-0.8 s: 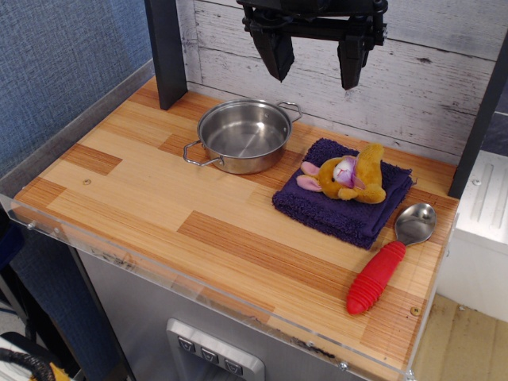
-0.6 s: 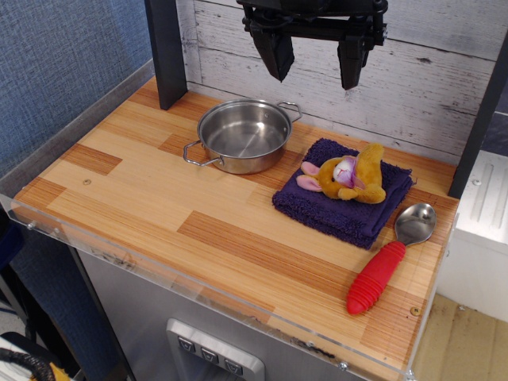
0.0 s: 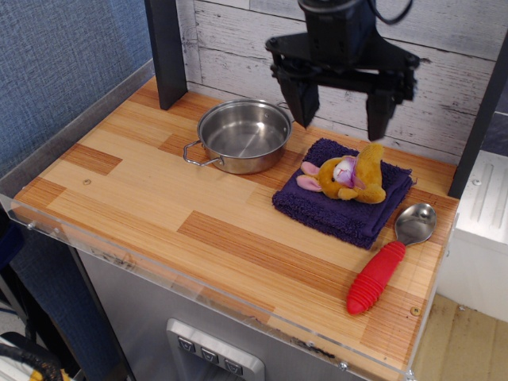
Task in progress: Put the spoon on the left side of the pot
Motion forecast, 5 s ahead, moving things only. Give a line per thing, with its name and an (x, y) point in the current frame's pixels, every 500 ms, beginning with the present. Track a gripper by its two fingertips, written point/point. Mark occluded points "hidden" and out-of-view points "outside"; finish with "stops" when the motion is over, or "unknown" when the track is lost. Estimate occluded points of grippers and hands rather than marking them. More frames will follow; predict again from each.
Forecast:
red-handled spoon: (391, 256) (391, 256) (391, 256) (391, 256) (391, 256) (388, 254) (394, 241) (410, 205) (367, 137) (296, 67) (202, 36)
black robot gripper: (305, 127)/(375, 140) (320, 175)/(393, 196) (332, 210)/(402, 234) (344, 246)/(411, 272) (348, 268)/(414, 298) (355, 268)/(402, 289) (368, 258)/(404, 273) (382, 225)/(421, 239) (346, 152)/(381, 162) (275, 79)/(308, 86) (182, 48)/(212, 53)

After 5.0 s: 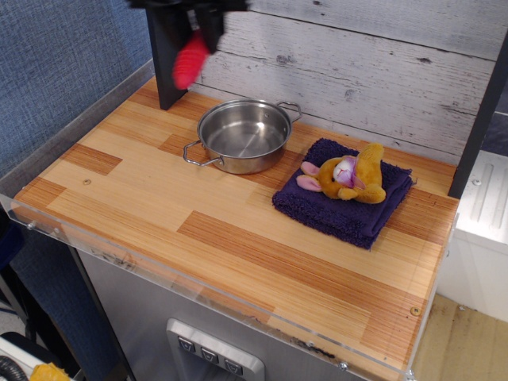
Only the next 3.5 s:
red-handled spoon: (202, 36) (135, 60) (113, 88) (129, 113) (144, 137) (146, 139) (149, 141) (151, 143)
black robot gripper: (182, 48)/(212, 53) (118, 73)/(148, 77) (95, 103)/(125, 107) (111, 127)/(139, 131) (126, 151)/(152, 154) (129, 141)/(164, 144) (132, 131)/(175, 134) (134, 122)/(187, 123)

